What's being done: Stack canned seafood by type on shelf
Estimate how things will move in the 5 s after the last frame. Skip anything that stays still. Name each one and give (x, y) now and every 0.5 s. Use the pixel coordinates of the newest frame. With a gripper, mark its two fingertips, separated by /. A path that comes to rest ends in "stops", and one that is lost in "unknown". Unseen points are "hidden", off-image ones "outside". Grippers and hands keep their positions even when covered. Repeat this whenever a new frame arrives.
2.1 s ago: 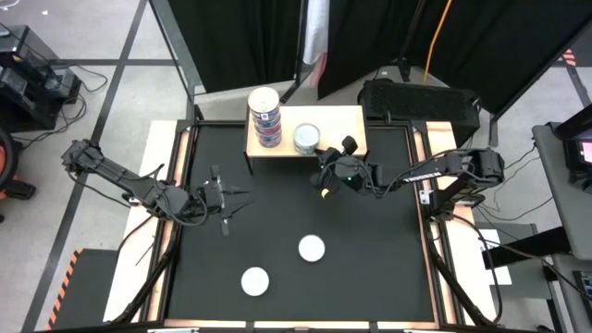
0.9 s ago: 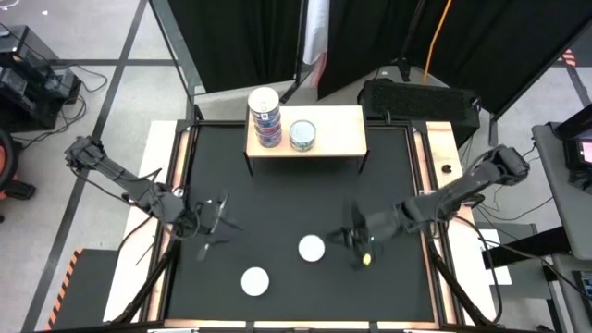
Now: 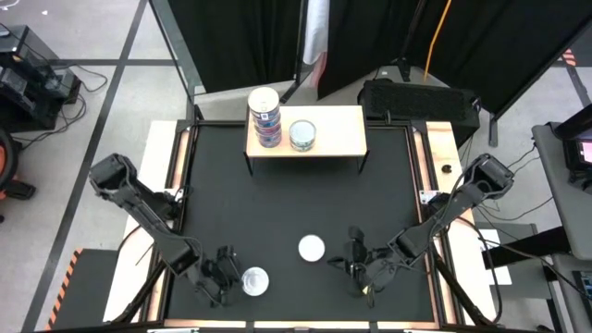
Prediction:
green-labelled can: (254, 281) (254, 281) (254, 281) (254, 281) (254, 281) (246, 280) (237, 287) stops
left gripper: (244, 277)/(240, 286) (243, 277)/(240, 285) (244, 277)/(241, 285) (245, 277)/(242, 285) (245, 277)/(242, 285) (243, 276)/(241, 284) (236, 279)/(233, 288) (227, 285)/(220, 299) (229, 286)/(218, 304) (243, 285)/(228, 298) (246, 289)/(228, 295)

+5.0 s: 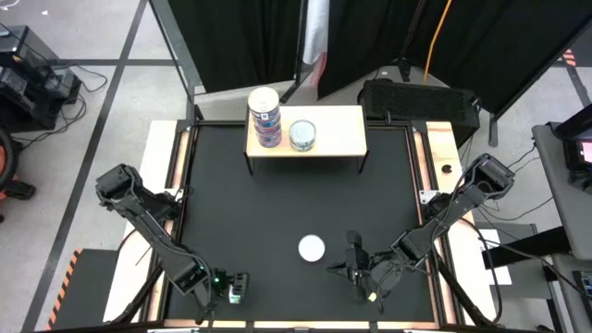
green-labelled can: (237, 289) (239, 291) (255, 280) (272, 268) (286, 256) (288, 238) (291, 229) (294, 222) (295, 219) stops
left gripper: (246, 289)/(228, 295) (246, 291)/(231, 296) (257, 276)/(246, 284) (269, 260)/(260, 272) (278, 244)/(273, 259) (278, 232)/(279, 242) (281, 226)/(283, 232) (283, 221)/(286, 223) (285, 220)/(287, 221) (286, 220)/(289, 222) (288, 215)/(291, 218)
right gripper: (326, 267)/(326, 269) (325, 266)/(325, 268) (322, 264)/(322, 266) (319, 261)/(320, 264) (320, 257)/(321, 262) (332, 248)/(334, 256) (329, 244)/(329, 254) (322, 242)/(320, 253) (312, 230)/(309, 241) (305, 223)/(301, 231) (304, 221)/(300, 227)

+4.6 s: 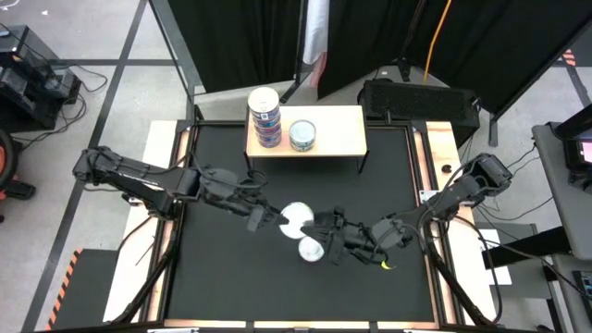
green-labelled can: (297, 220) (298, 218) (299, 217) (301, 201) (304, 164) (307, 128) (307, 118) (305, 127) stops
left gripper: (287, 220)/(290, 222) (289, 213)/(291, 217) (291, 207)/(293, 211) (287, 200)/(290, 207) (275, 194)/(280, 206) (263, 188)/(270, 204) (258, 177)/(262, 197) (258, 166)/(262, 189) stops
right gripper: (304, 222)/(300, 229) (304, 221)/(300, 227) (304, 220)/(301, 224) (304, 204)/(303, 209) (305, 166)/(306, 175) (305, 129)/(309, 141) (305, 115)/(310, 129) (302, 122)/(307, 135) (301, 124)/(305, 139) stops

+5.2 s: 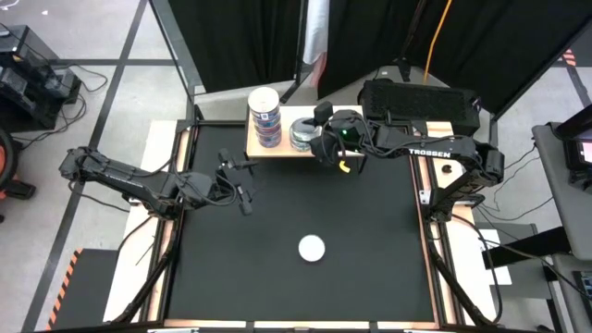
red-labelled can: (312, 248) (312, 248) (312, 248) (312, 248) (312, 248) (312, 248) (312, 248) (312, 248) (312, 248) (315, 249) (325, 253)
left gripper: (259, 163)/(263, 187) (260, 164)/(262, 189) (261, 165)/(262, 190) (262, 165)/(262, 190) (265, 183)/(264, 207) (269, 203)/(268, 226) (273, 222)/(271, 244) (276, 233)/(274, 254) stops
right gripper: (302, 122)/(306, 141) (302, 118)/(303, 140) (301, 118)/(301, 140) (302, 116)/(301, 140) (327, 165)/(324, 187) (329, 199)/(326, 217) (324, 225)/(322, 239) (321, 241)/(319, 252) (321, 242)/(319, 251) (322, 243)/(320, 252) (329, 249)/(326, 256)

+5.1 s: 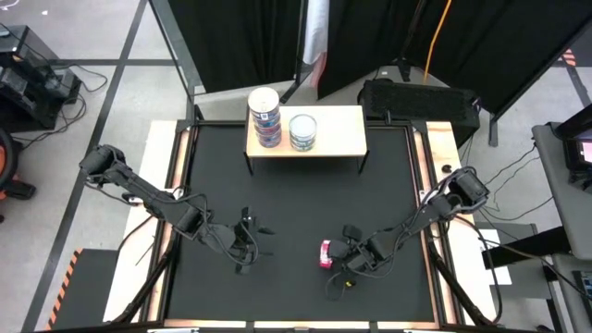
red-labelled can: (327, 253) (327, 253) (328, 253) (328, 253) (328, 253) (328, 253) (328, 252) (327, 251) (323, 232) (319, 208) (319, 177)
left gripper: (276, 233)/(274, 254) (276, 233)/(274, 255) (276, 234)/(274, 255) (275, 235)/(273, 257) (273, 239)/(271, 260) (271, 242)/(268, 264) (269, 244)/(266, 266) (268, 246)/(265, 268) (268, 242)/(265, 264) (269, 238)/(266, 259) (268, 231)/(266, 253)
right gripper: (330, 250)/(327, 257) (328, 258)/(324, 269) (326, 266)/(321, 281) (326, 267)/(319, 282) (330, 259)/(319, 269) (334, 250)/(319, 255) (335, 246)/(319, 250) (332, 246)/(320, 250) (330, 227)/(320, 234) (328, 203)/(320, 213) (328, 173)/(322, 188)

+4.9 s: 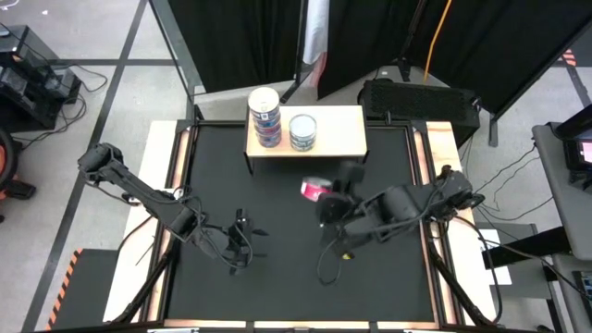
red-labelled can: (316, 189) (326, 143) (338, 131) (344, 135) (342, 136) stops
left gripper: (269, 234)/(267, 255) (265, 219)/(265, 240) (264, 212)/(265, 233) (265, 210)/(265, 232) (265, 209)/(265, 231) (265, 209)/(265, 231) (263, 206)/(265, 228) (263, 208)/(264, 221) (264, 208)/(264, 214) (262, 204)/(262, 206) (252, 197)/(252, 199)
right gripper: (326, 183)/(320, 197) (332, 142)/(327, 156) (341, 130)/(338, 142) (345, 131)/(342, 144) (344, 132)/(340, 146) (345, 132)/(340, 149) (357, 162)/(352, 181) (353, 210)/(354, 221) (354, 217)/(355, 222) (355, 214)/(355, 216) (355, 213)/(355, 214)

